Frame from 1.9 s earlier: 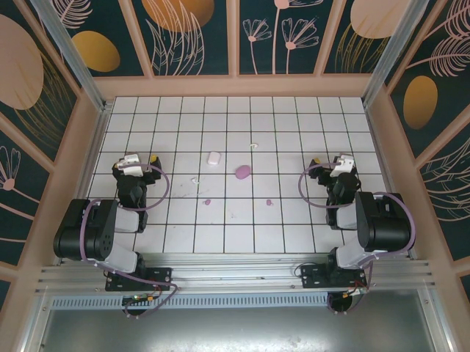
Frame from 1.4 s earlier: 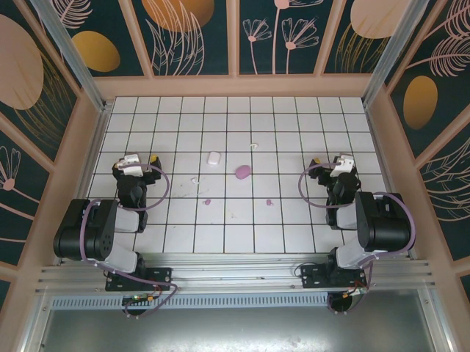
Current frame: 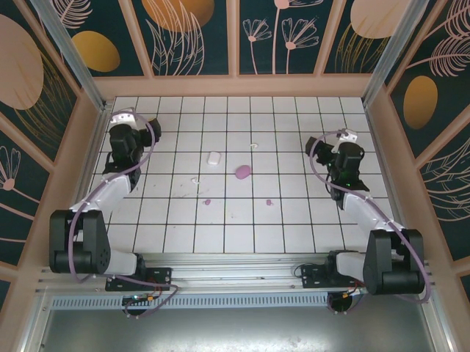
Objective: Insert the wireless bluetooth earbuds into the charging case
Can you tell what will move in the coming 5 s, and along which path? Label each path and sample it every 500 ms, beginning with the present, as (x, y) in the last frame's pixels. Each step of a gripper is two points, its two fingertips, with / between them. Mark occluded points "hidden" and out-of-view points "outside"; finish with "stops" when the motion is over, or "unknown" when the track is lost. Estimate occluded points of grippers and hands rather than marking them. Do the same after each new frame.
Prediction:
white charging case: (214, 158) hidden hidden hidden hidden (225, 142) (232, 149) (232, 150) (231, 151) (256, 136) (254, 128)
robot's left gripper: (131, 125)/(152, 121) (190, 146)/(208, 145) (203, 156)/(220, 158) (206, 159)/(220, 162) (210, 160)/(218, 163) (215, 143)/(223, 148) (230, 149)/(235, 157) (231, 150)/(235, 159) (227, 148)/(235, 161) (215, 126)/(227, 138) (229, 129)/(232, 135)
robot's right gripper: (314, 139)/(337, 146) (281, 158)/(302, 165) (276, 161)/(298, 167) (273, 160)/(295, 167) (266, 152)/(286, 159) (254, 144)/(269, 149) (242, 148)/(253, 150) (233, 154)/(241, 156) (234, 155)/(236, 155) (258, 140)/(259, 140) (256, 133)/(257, 132)

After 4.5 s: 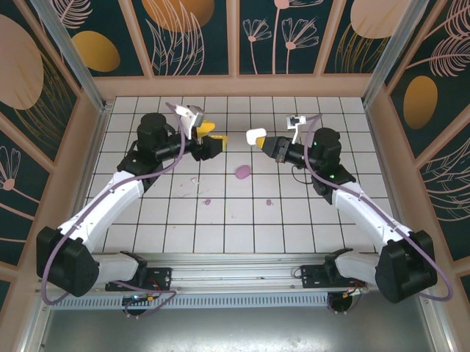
white charging case: (256, 136) (254, 128) (246, 132) (243, 135) (244, 134) (231, 142) (226, 152) (222, 162) (219, 172) stops
robot's left gripper: (215, 127)/(227, 138) (229, 129)/(232, 135) (240, 136)/(241, 140) (240, 135)/(240, 139) (241, 135)/(242, 137) (230, 140)/(232, 143) (212, 160)/(214, 164) (214, 169)/(216, 172) stops
robot's right gripper: (258, 140)/(259, 140) (257, 133)/(257, 132) (248, 138)/(249, 137) (246, 140)/(246, 139) (245, 139)/(247, 136) (256, 142)/(264, 134) (229, 169)/(236, 155) (219, 162)/(227, 150) (221, 165)/(227, 152) (221, 174)/(224, 161) (220, 169)/(224, 157)

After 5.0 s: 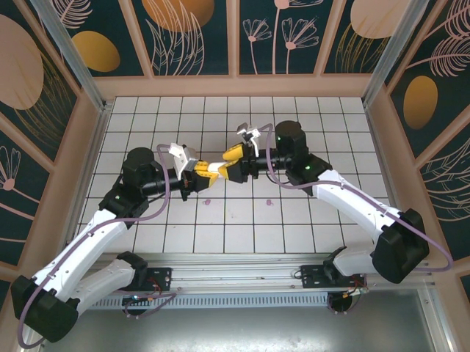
white charging case: (217, 169) (217, 167) (198, 168) (182, 169) (177, 174) (176, 175) (181, 174) stops
robot's left gripper: (215, 170)/(216, 174) (213, 170)/(214, 173) (194, 167)/(196, 170) (179, 174)/(182, 176) (173, 179)/(177, 181) (174, 180)/(177, 182) (178, 179)/(181, 181) stops
robot's right gripper: (220, 169)/(224, 157) (226, 153)/(233, 145) (227, 141)/(238, 140) (198, 159)/(208, 156) (186, 180)/(198, 173) (196, 177)/(208, 170) (217, 167)/(229, 168) (216, 166)/(227, 167) (206, 159)/(216, 158) (211, 164)/(219, 163) (214, 165)/(217, 165)

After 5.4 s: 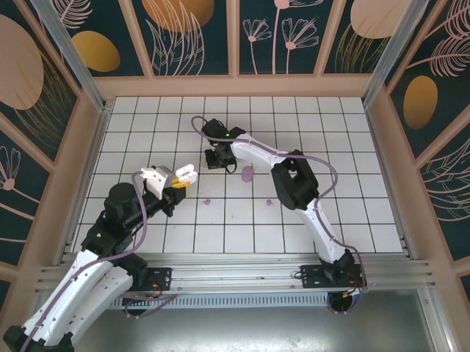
white charging case: (187, 175) (194, 175) (203, 167) (206, 161) (205, 160) (204, 158) stops
white earbud: hidden hidden (223, 133) (213, 144) (206, 150) (199, 157) (194, 161) (195, 159) stops
robot's left gripper: (184, 179)/(187, 181) (191, 179)/(194, 181) (201, 171)/(203, 174) (204, 166)/(206, 168) (203, 164)/(206, 167) (202, 164)/(205, 167) (201, 162)/(203, 165) stops
robot's right gripper: (215, 165)/(216, 165) (226, 150)/(226, 150) (229, 131)/(229, 131) (217, 145)/(217, 145) (202, 159)/(202, 159) (199, 161)/(199, 161) (197, 163)/(197, 163) (200, 161)/(200, 161) (201, 158)/(201, 158) stops

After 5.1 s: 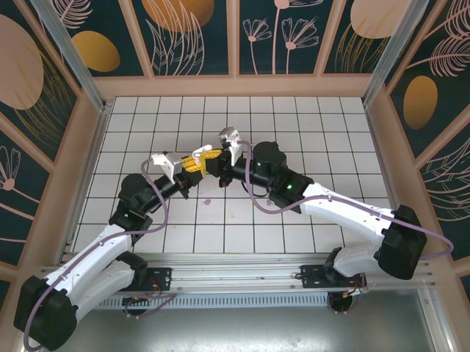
robot's right gripper: (202, 157)/(202, 157) (202, 161)/(202, 161) (201, 162)/(204, 159) (200, 164)/(206, 158) (205, 161)/(211, 155) (199, 159)/(199, 159) (197, 165)/(197, 165) (201, 159)/(201, 159) (200, 161)/(200, 161) (204, 161)/(204, 161) (214, 159)/(214, 159)

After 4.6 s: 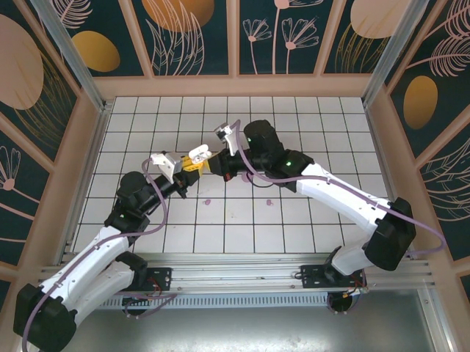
white charging case: (200, 154) (200, 155) (200, 158) (202, 164) (205, 168) (206, 168) (206, 169) (206, 169) (208, 170) stops
white earbud: (196, 159) (197, 161) (198, 163) (199, 168) (202, 171) (203, 172) (203, 172) (203, 172) (205, 174) stops
robot's left gripper: (198, 160)/(201, 162) (199, 161)/(202, 164) (196, 165)/(199, 168) (196, 168)/(199, 170) (202, 172)/(205, 175) (203, 172)/(205, 174) (203, 172)/(206, 175) (204, 173)/(206, 175) (204, 173)/(206, 176) (208, 176)/(210, 178) (209, 175)/(211, 177)
robot's right gripper: (206, 163)/(206, 163) (214, 157)/(214, 157) (235, 135)/(235, 135) (252, 143)/(256, 144) (251, 133)/(251, 133) (251, 138)/(251, 138) (251, 142)/(251, 142) (250, 158)/(250, 158) (256, 153)/(256, 153) (256, 157)/(262, 159) (253, 154)/(259, 155)

